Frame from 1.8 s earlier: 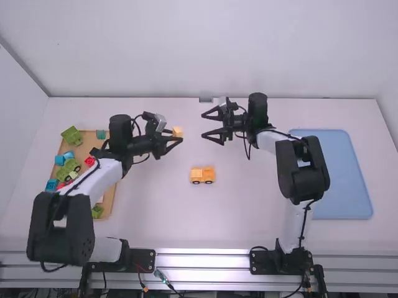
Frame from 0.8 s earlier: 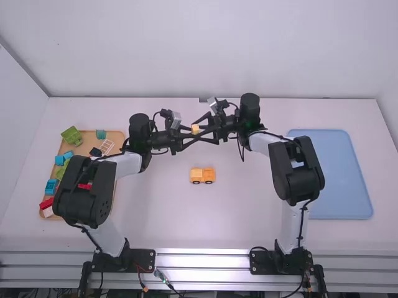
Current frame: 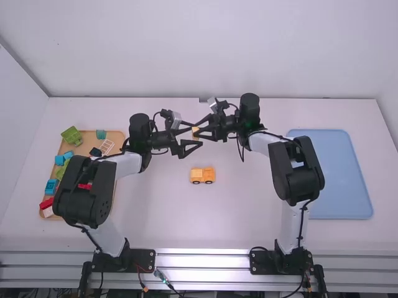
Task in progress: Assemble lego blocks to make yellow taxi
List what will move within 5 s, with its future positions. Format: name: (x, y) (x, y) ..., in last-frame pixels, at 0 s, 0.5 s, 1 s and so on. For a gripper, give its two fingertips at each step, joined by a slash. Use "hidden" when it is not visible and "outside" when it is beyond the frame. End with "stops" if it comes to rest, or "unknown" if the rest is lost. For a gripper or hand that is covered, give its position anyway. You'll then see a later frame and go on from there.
yellow lego brick: (195, 133) (218, 145) hidden hidden hidden hidden (232, 174) stops
robot's left gripper: (195, 126)/(202, 143) (193, 132)/(201, 148) (190, 129)/(200, 144) (181, 129)/(192, 144) (164, 129)/(170, 147) (164, 129)/(170, 147) (166, 129)/(171, 148) (173, 133)/(176, 153) (191, 152)/(192, 176) stops
robot's right gripper: (194, 134)/(193, 129) (213, 133)/(216, 132) (228, 163)/(231, 157) (230, 172)/(231, 166) (226, 177)/(226, 170) (225, 183)/(227, 162) (227, 167)/(229, 143) (230, 178)/(234, 154) (229, 183)/(233, 162) (230, 179)/(232, 166) (229, 178)/(230, 171)

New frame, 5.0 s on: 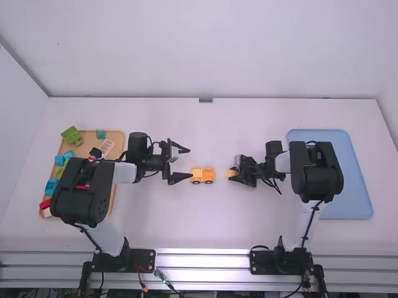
yellow lego brick: (231, 174) (234, 173) (220, 170) (210, 168) (209, 169) stops
robot's left gripper: (190, 151)/(193, 175) (194, 162)/(196, 186) (202, 161)/(203, 183) (203, 167)/(204, 180) stops
robot's right gripper: (229, 178)/(230, 171) (231, 176)/(232, 170) (219, 174)/(218, 168) (208, 171)/(207, 164) (209, 173)/(208, 166) (208, 175)/(208, 168) (205, 177)/(205, 169) (206, 171)/(206, 156) (205, 172)/(205, 172) (203, 171)/(203, 171) (209, 160)/(212, 137)

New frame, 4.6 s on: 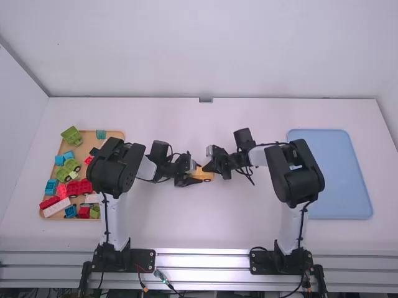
robot's left gripper: (202, 168)/(202, 180) (203, 166)/(204, 185) (189, 160)/(193, 180) (121, 149)/(138, 144) (103, 170)/(109, 146) (99, 170)/(100, 154) (94, 178)/(92, 157) (101, 172)/(99, 157) (103, 171)/(99, 158) (105, 173)/(101, 161) (107, 172)/(104, 160)
robot's right gripper: (203, 170)/(203, 170) (212, 152)/(217, 128) (213, 152)/(219, 129) (213, 148)/(219, 125) (212, 146)/(219, 122) (212, 146)/(219, 122) (211, 142)/(219, 119) stops

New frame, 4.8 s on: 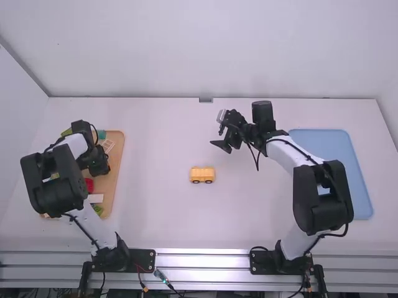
orange rounded lego piece: (101, 165) hidden hidden hidden hidden hidden hidden hidden (127, 119) (165, 131) (192, 129)
white lego ladder: (105, 148) (105, 148) (106, 148) (106, 148) (106, 148) (106, 147) (106, 147) (111, 140) hidden hidden (112, 143)
robot's left gripper: (106, 173)/(102, 161) (108, 171)/(106, 162) (106, 174)/(102, 162) (106, 171)/(104, 165) (106, 167)/(105, 161) (104, 164)/(104, 158) (99, 167)/(100, 161) (102, 152)/(105, 146) (131, 125)/(136, 123) (169, 135)/(172, 139) (197, 128)/(198, 134)
robot's right gripper: (211, 142)/(219, 119) (211, 143)/(219, 121) (211, 143)/(219, 120) (211, 143)/(219, 121) (211, 143)/(219, 121) (211, 143)/(219, 120) (212, 142)/(221, 120) (212, 141)/(221, 120) (206, 125)/(219, 107) (198, 139)/(198, 119) (194, 137)/(191, 123)

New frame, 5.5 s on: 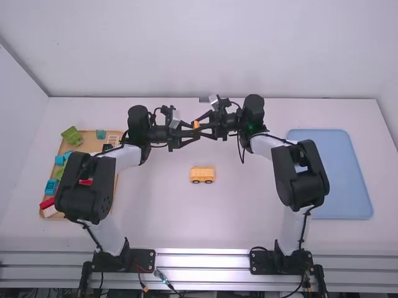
orange rounded lego piece: (197, 129) (197, 128) (200, 126) (215, 139) (230, 163) (235, 175) stops
robot's left gripper: (199, 130)/(199, 136) (199, 129)/(199, 135) (197, 121)/(201, 141) (189, 130)/(194, 146) (182, 122)/(189, 139) (180, 122)/(187, 139) (180, 123)/(187, 139) (182, 132)/(186, 152) (184, 140)/(187, 163) stops
robot's right gripper: (193, 131)/(192, 125) (194, 131)/(192, 125) (194, 129)/(194, 124) (211, 138)/(215, 135) (225, 167)/(227, 161) (230, 177)/(231, 171) (227, 182)/(230, 161) (234, 174)/(238, 152) (232, 182)/(237, 160) (236, 187)/(238, 171) (236, 182)/(236, 177)

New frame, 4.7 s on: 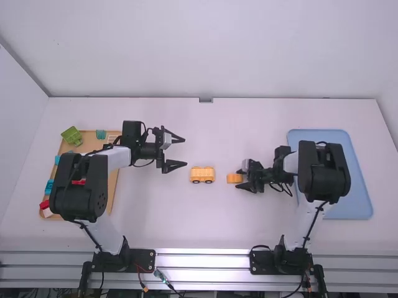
orange rounded lego piece: (234, 178) (234, 178) (228, 171) (222, 165) (217, 164) (211, 164) (207, 168) (206, 170) stops
robot's left gripper: (185, 141)/(187, 163) (186, 142)/(187, 164) (204, 159)/(204, 183) (204, 164)/(204, 185) (204, 169)/(204, 182) stops
robot's right gripper: (236, 186)/(236, 173) (235, 182)/(236, 177) (233, 171)/(232, 166) (223, 171)/(222, 165) (215, 170)/(214, 164) (214, 164)/(214, 158) (210, 172)/(210, 166) (206, 173)/(206, 167) (205, 175)/(205, 169) (204, 175)/(204, 169) (201, 175)/(201, 169)

